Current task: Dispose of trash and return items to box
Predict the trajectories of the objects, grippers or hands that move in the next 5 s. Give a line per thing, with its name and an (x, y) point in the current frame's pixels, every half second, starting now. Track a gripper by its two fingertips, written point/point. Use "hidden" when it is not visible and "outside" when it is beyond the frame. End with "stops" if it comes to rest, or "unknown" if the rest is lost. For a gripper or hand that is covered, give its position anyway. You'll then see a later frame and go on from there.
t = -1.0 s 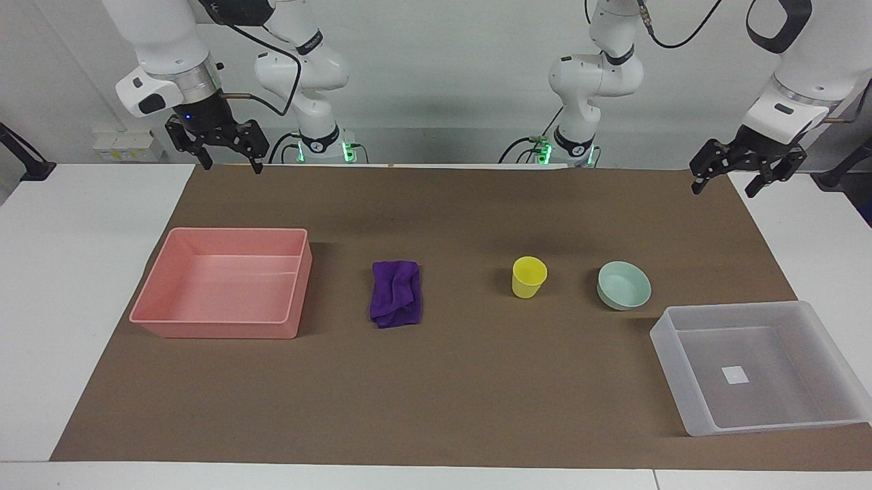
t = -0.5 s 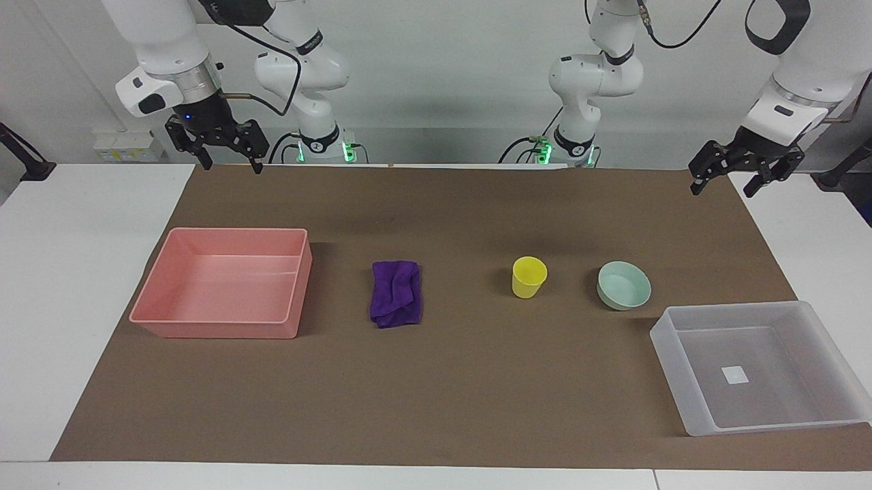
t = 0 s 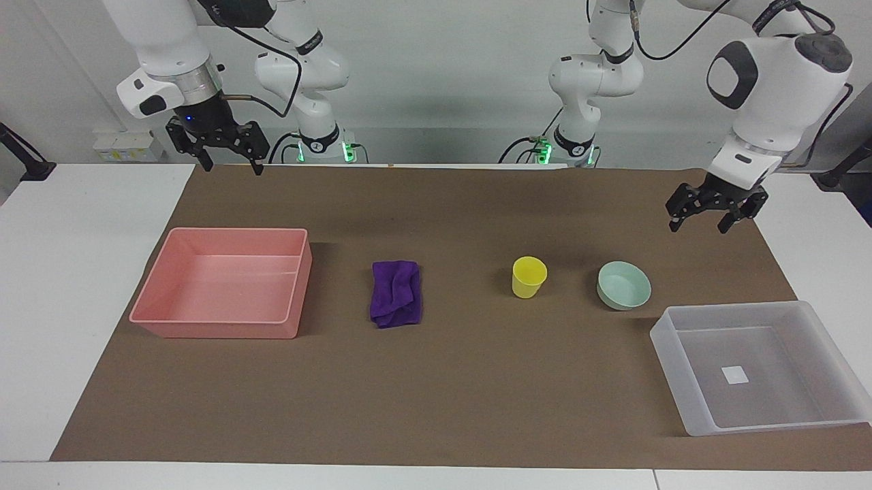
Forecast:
purple cloth: (395, 294) (395, 294) (395, 294) (395, 294) (396, 295) (396, 295) (387, 276) (337, 260) (255, 258) (235, 280) (243, 292)
pale green bowl: (624, 286) (624, 286) (624, 286) (640, 288) (684, 295) (732, 338) (732, 366) (725, 372) stops
robot's left gripper: (676, 229)/(721, 230) (644, 274)/(684, 275) (634, 290)/(662, 289) (651, 287)/(652, 287) (706, 279)/(707, 279) (776, 326)/(777, 326) (759, 361)/(760, 361) (736, 359)/(765, 354) (655, 298)/(699, 299) (571, 280)/(611, 283) (533, 275)/(561, 277)
robot's right gripper: (211, 168)/(258, 172) (271, 216)/(316, 218) (338, 269)/(379, 268) (375, 289)/(412, 286) (376, 295)/(409, 292) (390, 293)/(396, 293) (386, 270)/(390, 270) (347, 234)/(352, 234) (251, 238)/(256, 239) (231, 272)/(236, 272) (242, 290)/(247, 291)

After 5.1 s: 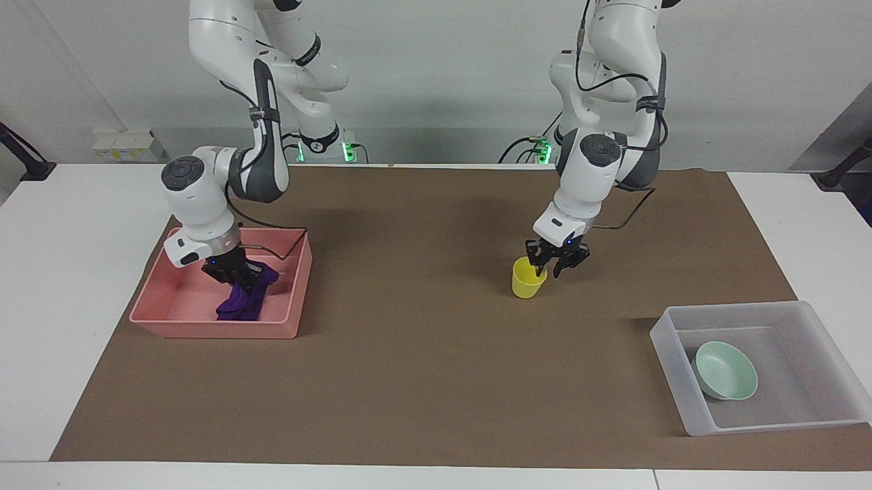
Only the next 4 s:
yellow cup: (529, 276) (540, 280) (662, 305) (748, 333) (735, 356) (733, 370) stops
robot's left gripper: (536, 276)/(555, 277) (557, 280)/(558, 280) (688, 293)/(689, 293) (775, 327)/(776, 327) (755, 350)/(756, 350) (745, 362)/(758, 358) (728, 321)/(773, 317) (677, 231)/(725, 233) (693, 188)/(743, 189)
robot's right gripper: (243, 292)/(248, 292) (223, 278)/(256, 282) (231, 230)/(273, 236) (202, 177)/(248, 184) (197, 166)/(244, 172) stops

